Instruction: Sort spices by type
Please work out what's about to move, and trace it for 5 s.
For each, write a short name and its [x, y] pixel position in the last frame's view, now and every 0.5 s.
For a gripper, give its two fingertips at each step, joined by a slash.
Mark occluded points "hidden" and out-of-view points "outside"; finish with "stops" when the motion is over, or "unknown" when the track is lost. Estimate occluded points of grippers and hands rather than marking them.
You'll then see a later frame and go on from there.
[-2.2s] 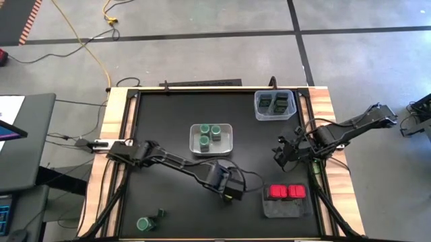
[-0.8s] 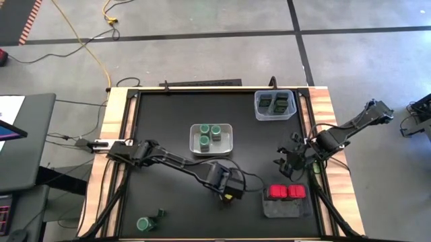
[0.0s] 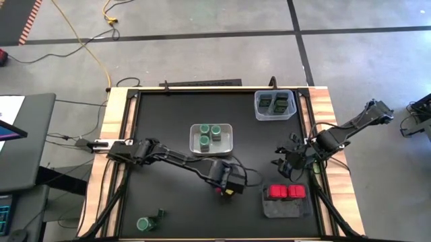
robot's left gripper: [217, 178]/[222, 192] [212, 166]/[214, 182] [201, 171]/[201, 187] [176, 163]/[176, 178] [172, 162]/[171, 176] stops
robot's right gripper: [271, 163]/[275, 152] [262, 169]/[264, 157] [232, 181]/[233, 168] [218, 185]/[217, 172] [220, 192]/[218, 179] [224, 190]/[222, 177] [220, 191]/[217, 178] [217, 191]/[214, 178] stops

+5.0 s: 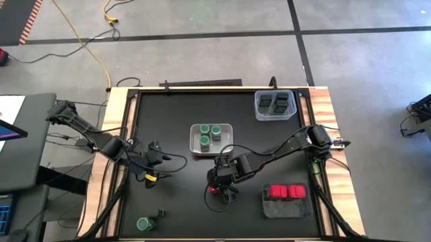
robot's right gripper: [216, 191]/[214, 178] [214, 191]/[212, 178] [214, 191]/[213, 176] [218, 187]/[216, 170] [214, 184]/[214, 167] [218, 190]/[214, 173] [217, 188]/[212, 172] [222, 186]/[217, 172] [220, 186]/[215, 171] [217, 183]/[214, 171] [212, 186]/[211, 175]

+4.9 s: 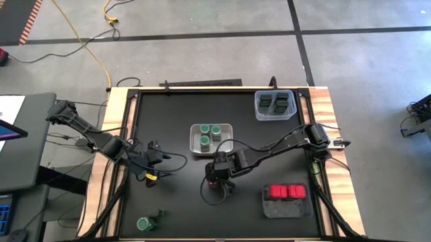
red-lidded spice container: [214, 182] [228, 185] [260, 197] [292, 209] stops
robot's right gripper: [214, 185]/[213, 173] [229, 193]/[228, 179] [280, 212]/[280, 197] [297, 215]/[297, 201] [300, 211]/[299, 198] [300, 211]/[299, 198] [299, 213]/[298, 200] stops

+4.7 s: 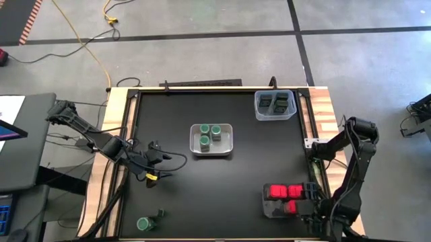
robot's left gripper: [172, 160]/[172, 175] [172, 160]/[172, 175] [172, 160]/[172, 175] [172, 161]/[172, 175] [172, 159]/[173, 173] [173, 149]/[179, 160] [185, 164]/[188, 179] [176, 190]/[174, 207] [163, 200]/[161, 218] [158, 204]/[157, 221] [155, 202]/[153, 219]
robot's right gripper: [297, 214]/[296, 199] [298, 214]/[297, 198] [300, 212]/[298, 197] [270, 183]/[275, 168] [241, 160]/[250, 151] [243, 140]/[253, 132] [260, 136]/[270, 127] [265, 134]/[275, 125] [265, 134]/[275, 125] [264, 134]/[275, 125] [262, 136]/[272, 127]

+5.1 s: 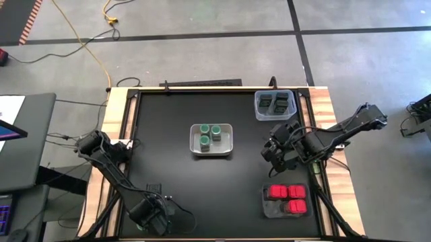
robot's left gripper: [155, 202]/[153, 219] [156, 203]/[154, 220] [154, 206]/[153, 219] [153, 209]/[152, 218] [153, 210]/[152, 217] [159, 202]/[159, 209] [172, 190]/[172, 196] [178, 179]/[179, 185] [185, 181]/[187, 187] [189, 177]/[194, 184] [195, 173]/[207, 182]

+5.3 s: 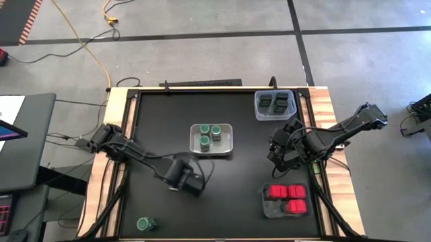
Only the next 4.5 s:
small dark green rectangular spice container: [176, 185] hidden hidden hidden hidden hidden [166, 188] [160, 188] [152, 181] [150, 171]
robot's left gripper: [175, 176]/[189, 181] [169, 182]/[183, 185] [169, 185]/[183, 188] [169, 185]/[183, 187] [170, 186]/[184, 188] [176, 188]/[190, 191] [176, 192]/[193, 194] [174, 193]/[191, 195] [152, 185]/[169, 189] [154, 167]/[171, 168]

